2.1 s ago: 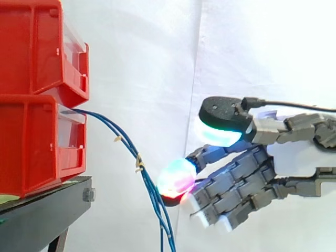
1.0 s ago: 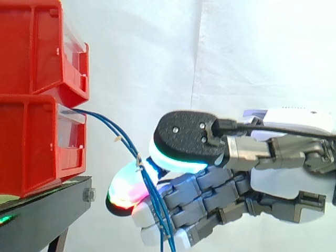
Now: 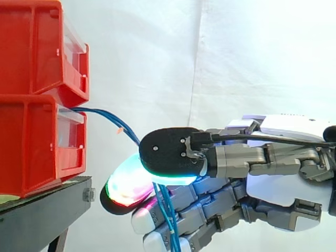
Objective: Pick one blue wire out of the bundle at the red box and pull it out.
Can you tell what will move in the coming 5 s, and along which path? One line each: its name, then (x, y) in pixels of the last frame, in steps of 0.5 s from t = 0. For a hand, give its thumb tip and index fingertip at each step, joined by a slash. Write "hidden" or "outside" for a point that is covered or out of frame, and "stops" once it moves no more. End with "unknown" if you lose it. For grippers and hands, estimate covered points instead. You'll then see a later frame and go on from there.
blue wire: (149, 164) (165, 140) (198, 132) (209, 134) (213, 138) (214, 140) (209, 135) (206, 122) (208, 105) (208, 96) (209, 89)
blue wire with tape tag: (150, 164) (165, 141) (197, 133) (208, 135) (212, 139) (213, 141) (208, 136) (206, 122) (208, 106) (208, 96) (209, 88)
blue wire: (151, 162) (167, 137) (202, 126) (212, 128) (215, 133) (215, 137) (210, 129) (207, 113) (208, 100) (208, 93) (209, 87)
five-fingered robot hand: (149, 171)/(124, 187) (163, 140)/(143, 159) (221, 147)/(197, 164) (241, 149)/(222, 171) (250, 148)/(237, 176) (257, 148)/(247, 174) (269, 143)/(258, 160) (283, 126)/(275, 142) (285, 108)/(277, 123) (292, 101)/(281, 115) (300, 96)/(287, 110)

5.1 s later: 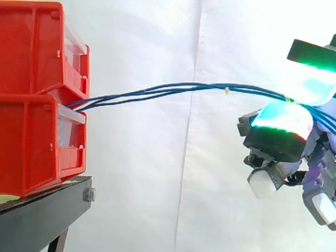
blue wire: (209, 87) (210, 90) (212, 93) (212, 102) (209, 107) (224, 110) (240, 123) (243, 130) (242, 131) (242, 128) (237, 118)
blue wire with tape tag: (209, 87) (210, 89) (212, 92) (212, 97) (209, 95) (216, 99) (225, 115) (229, 123) (232, 125) (233, 122) (230, 109)
blue wire: (209, 86) (210, 88) (212, 91) (212, 99) (209, 98) (216, 101) (225, 115) (229, 122) (232, 124) (233, 121) (233, 109)
five-fingered robot hand: (301, 96)/(288, 109) (296, 97)/(283, 116) (290, 99)/(279, 124) (295, 113)/(283, 129) (295, 110)/(283, 124) (283, 110)/(271, 124) (271, 122)/(260, 135) (269, 129)/(259, 141) (268, 131)/(258, 142) (272, 127)/(261, 139) (282, 114)/(270, 127)

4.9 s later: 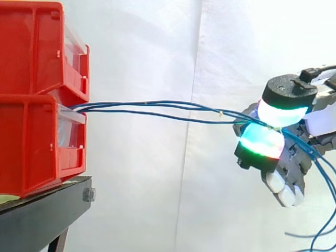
blue wire: (244, 123) (210, 100) (210, 96) (210, 101) stops
blue wire with tape tag: (235, 114) (209, 88) (209, 80) (209, 84) (209, 85) (210, 84) (210, 84) (210, 85) (210, 86) (210, 84) (210, 82)
blue wire: (235, 113) (226, 93) (139, 165) (136, 165) (133, 166) stops
five-fingered robot hand: (277, 120)/(266, 132) (300, 92)/(289, 107) (303, 90)/(291, 104) (303, 95)/(291, 108) (304, 97)/(292, 110) (305, 98)/(291, 111) (303, 96)/(290, 115) (299, 93)/(289, 119) (296, 92)/(289, 122) (297, 94)/(288, 118) (297, 97)/(288, 114)

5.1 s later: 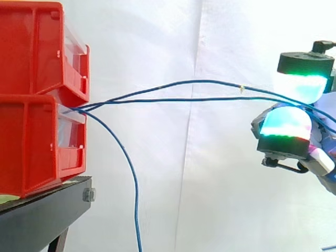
blue wire: (211, 99) (211, 97) (210, 104) (220, 115) (231, 125) (232, 129) (234, 135) (220, 178) (218, 170) (216, 161) (215, 159)
blue wire with tape tag: (210, 81) (210, 81) (210, 85) (214, 99) (218, 114) (211, 149) (210, 156) (192, 168) (151, 168) (110, 167) (105, 167)
five-fingered robot hand: (297, 98)/(288, 113) (296, 97)/(288, 113) (299, 101)/(289, 114) (283, 111)/(273, 125) (268, 122)/(257, 136) (265, 126)/(255, 140) (268, 134)/(257, 148) (282, 179)/(273, 194) (272, 167)/(261, 181) (261, 155)/(250, 168) (259, 152)/(248, 166)

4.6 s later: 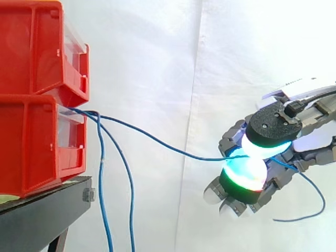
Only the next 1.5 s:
blue wire with tape tag: (101, 167) (106, 167) (110, 166) (113, 166)

